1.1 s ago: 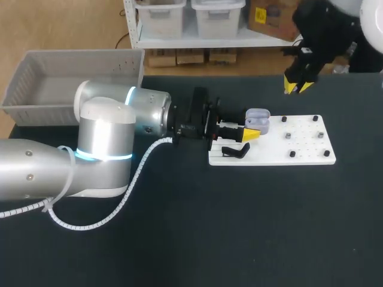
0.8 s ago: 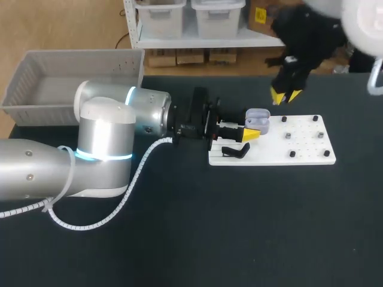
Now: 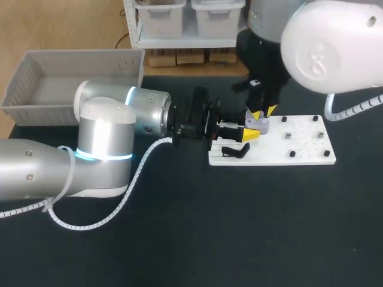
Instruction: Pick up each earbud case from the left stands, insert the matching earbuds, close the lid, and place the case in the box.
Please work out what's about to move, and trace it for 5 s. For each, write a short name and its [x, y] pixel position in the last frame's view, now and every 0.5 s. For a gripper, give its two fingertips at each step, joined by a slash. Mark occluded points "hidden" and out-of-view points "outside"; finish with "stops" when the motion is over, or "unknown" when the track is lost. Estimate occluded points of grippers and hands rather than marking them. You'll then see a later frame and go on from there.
lavender earbud case: [257, 123] [257, 123] [257, 123] [257, 123] [257, 123] [257, 123] [257, 123] [257, 123] [257, 123] [254, 121] [231, 100]
lavender earbud: [260, 117] [257, 118] [255, 120] [254, 120] [254, 121] [253, 121] [253, 122] [253, 122] [253, 122] hidden hidden
robot's left gripper: [260, 124]/[259, 133] [260, 124]/[259, 133] [260, 124]/[259, 133] [260, 124]/[259, 133] [260, 124]/[259, 133] [260, 124]/[259, 133] [260, 124]/[259, 133] [260, 124]/[259, 133] [260, 124]/[259, 133] [260, 124]/[259, 133] [236, 102]/[236, 111]
robot's right gripper: [257, 117]/[264, 115] [253, 119]/[260, 117] [251, 121]/[258, 119] [252, 120]/[258, 118] [251, 122]/[257, 120] [241, 117]/[267, 111] [248, 85]/[285, 89] [259, 95]/[295, 102] [258, 110]/[294, 116] [259, 99]/[295, 105] [291, 93]/[329, 100]

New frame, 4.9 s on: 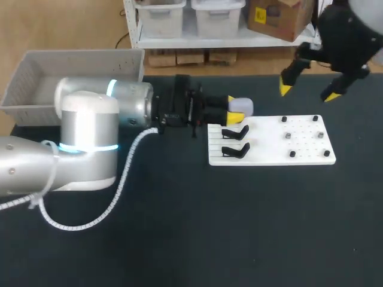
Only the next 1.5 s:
lavender earbud case: [241, 108] [194, 68] [190, 39] [153, 37]
robot's left gripper: [245, 108]/[245, 116] [197, 67]/[199, 77] [191, 38]/[194, 47] [154, 35]/[158, 44]
robot's right gripper: [283, 93]/[320, 99] [299, 96]/[338, 103] stops

